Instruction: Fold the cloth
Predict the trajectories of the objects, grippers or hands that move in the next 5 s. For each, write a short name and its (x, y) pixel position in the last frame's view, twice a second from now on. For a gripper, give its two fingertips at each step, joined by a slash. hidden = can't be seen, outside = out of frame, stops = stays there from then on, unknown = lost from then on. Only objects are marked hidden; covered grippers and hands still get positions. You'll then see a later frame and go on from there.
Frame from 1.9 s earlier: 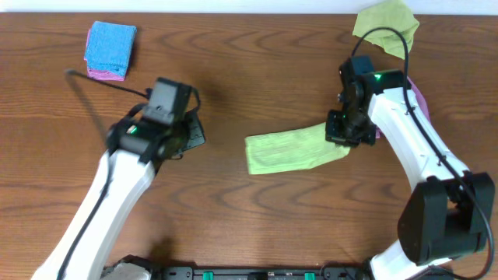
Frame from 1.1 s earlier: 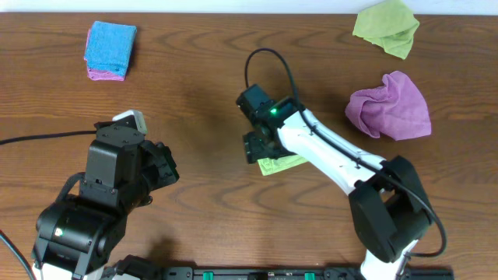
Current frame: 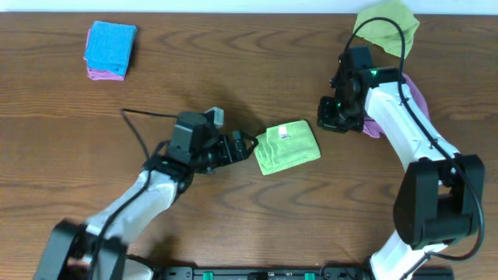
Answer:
light green cloth with white tag: (286, 147) (286, 147) (277, 152) (261, 133) (186, 38) (116, 24) (102, 36) (99, 23) (107, 32) (111, 39) (111, 39)
robot's left gripper: (234, 149)/(257, 141) (248, 165)/(270, 153) (250, 163)/(272, 151) (251, 149)/(251, 148) (184, 37)/(184, 37) (96, 28)/(96, 28) (98, 43)/(98, 42) (88, 16)/(88, 15) (110, 49)/(112, 36) (85, 62)/(81, 37) (59, 84)/(54, 51)
robot's right gripper: (324, 127)/(324, 127) (319, 131)/(319, 131) (294, 141)/(294, 141) (298, 146)/(298, 146) (316, 120)/(316, 120) (318, 144)/(318, 144) (282, 182)/(282, 182) (257, 194)/(257, 194) (246, 191)/(246, 191) (243, 188)/(243, 188) (251, 172)/(251, 172)

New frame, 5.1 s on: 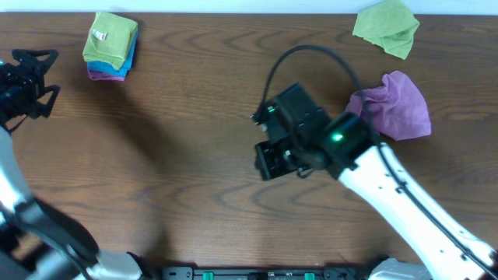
robot's left gripper: (56, 85)/(56, 53) (98, 119)/(134, 103) (122, 207)/(167, 209) (143, 209)/(181, 211) (135, 206)/(174, 206) (146, 173)/(184, 183) stops
robot's right gripper: (260, 164)/(260, 164) (288, 158)/(325, 149) (316, 206)/(355, 191) (312, 211)/(348, 195) (312, 211)/(349, 195) (312, 211)/(349, 195) (312, 211)/(349, 196) (312, 211)/(349, 196) (345, 185)/(388, 184) (355, 189)/(396, 196) (353, 191)/(393, 198)

